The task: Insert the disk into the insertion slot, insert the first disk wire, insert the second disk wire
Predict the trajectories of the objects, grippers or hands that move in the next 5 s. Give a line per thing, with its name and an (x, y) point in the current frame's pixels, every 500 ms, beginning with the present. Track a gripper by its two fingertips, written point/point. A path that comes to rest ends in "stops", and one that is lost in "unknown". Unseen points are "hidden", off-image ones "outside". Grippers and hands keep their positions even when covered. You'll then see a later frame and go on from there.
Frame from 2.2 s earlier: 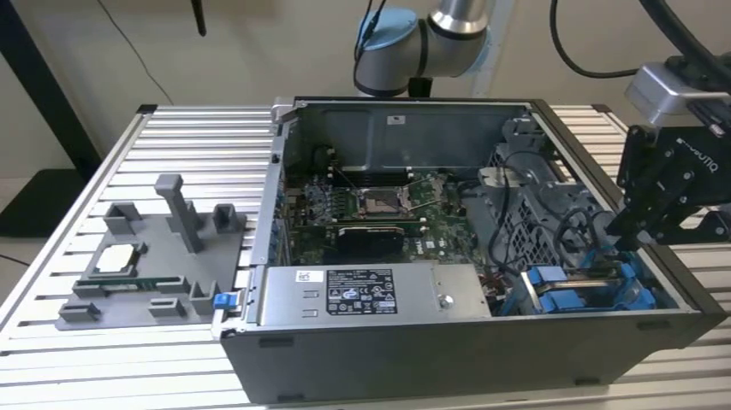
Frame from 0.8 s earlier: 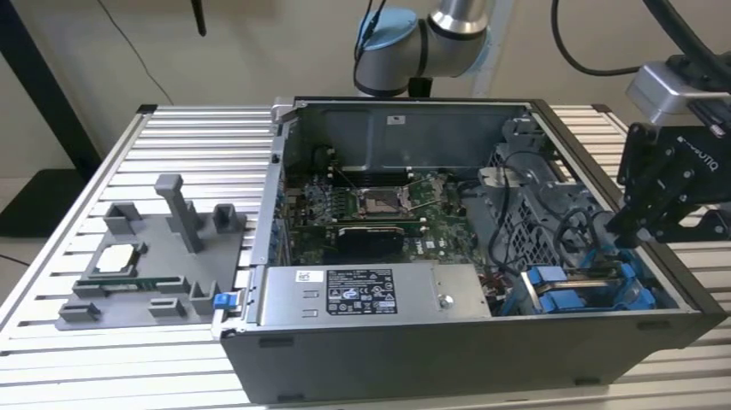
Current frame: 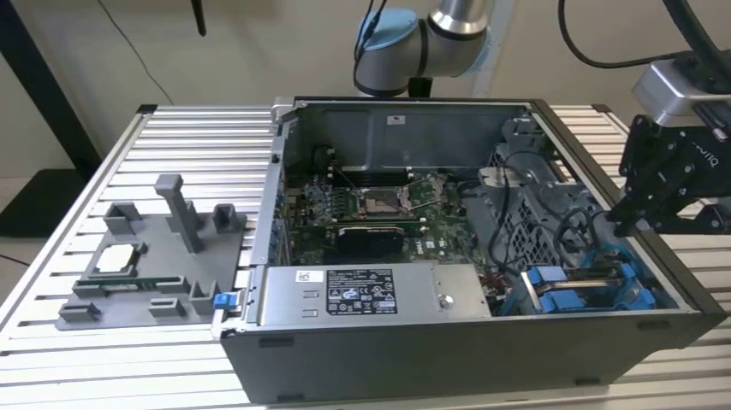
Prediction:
black disk cable with connector: (583, 221) (582, 220) (580, 218) (580, 217) (577, 216) (573, 213) (568, 212) (559, 213) (554, 214) stops
gripper: (610, 186)/(652, 257) (609, 187)/(653, 258) (617, 222)/(617, 222) (616, 219)/(616, 219) (614, 220)/(614, 220) (606, 216)/(606, 216) (595, 213)/(595, 213) (579, 215)/(579, 215) (574, 218)/(574, 218) stops

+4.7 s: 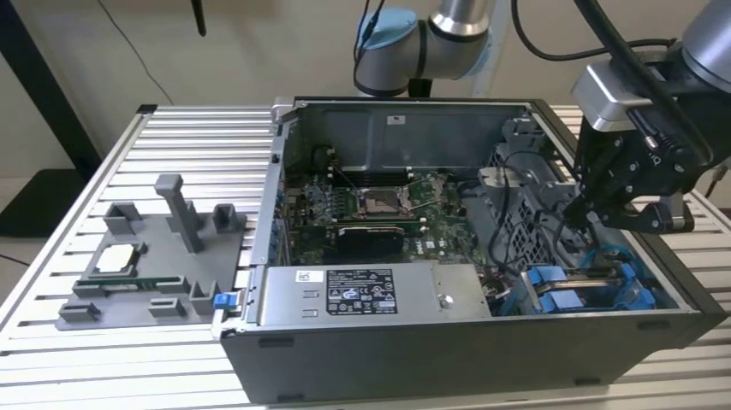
black disk cable with connector: (552, 215) (551, 218) (550, 220) (549, 223) (549, 225) (549, 226) stops
gripper: (575, 220)/(575, 220) (575, 224)/(575, 224) (577, 230)/(577, 230) (579, 236)/(579, 236) (580, 239)/(580, 239) (580, 240)/(580, 240) (578, 245)/(578, 245) (576, 251)/(576, 251) stops

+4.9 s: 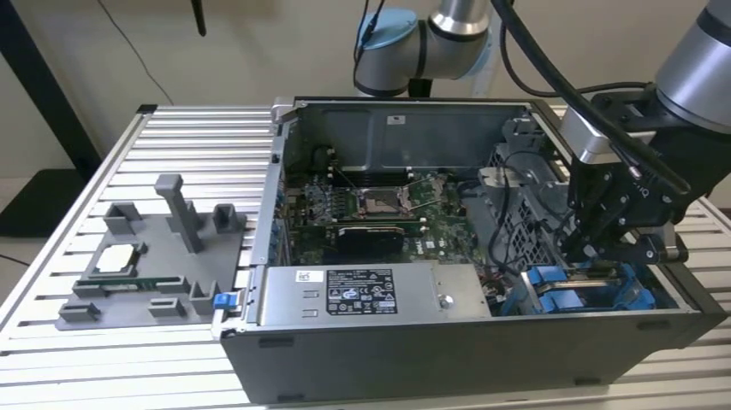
gripper: (573, 256)/(573, 256) (574, 258)/(574, 258) (581, 259)/(581, 259) (583, 261)/(583, 261) (584, 262)/(584, 262) (584, 263)/(584, 263) (584, 264)/(584, 264) (584, 264)/(584, 264) (584, 264)/(584, 264) (582, 268)/(582, 268) (575, 222)/(612, 292)

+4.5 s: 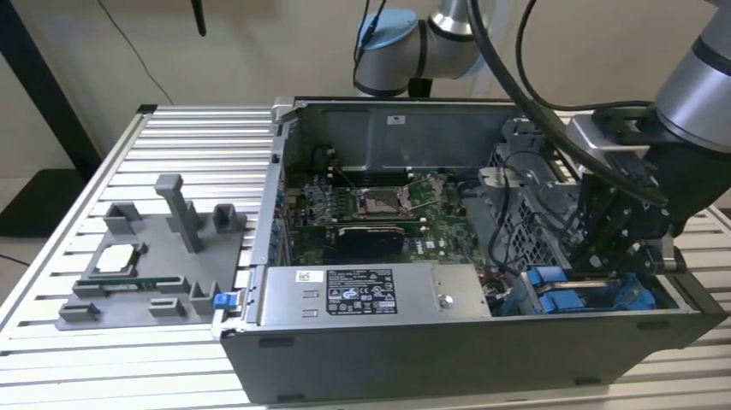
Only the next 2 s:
gripper: (582, 268)/(582, 268) (575, 222)/(612, 292) (579, 215)/(618, 285) (583, 209)/(623, 280) (584, 206)/(625, 277)

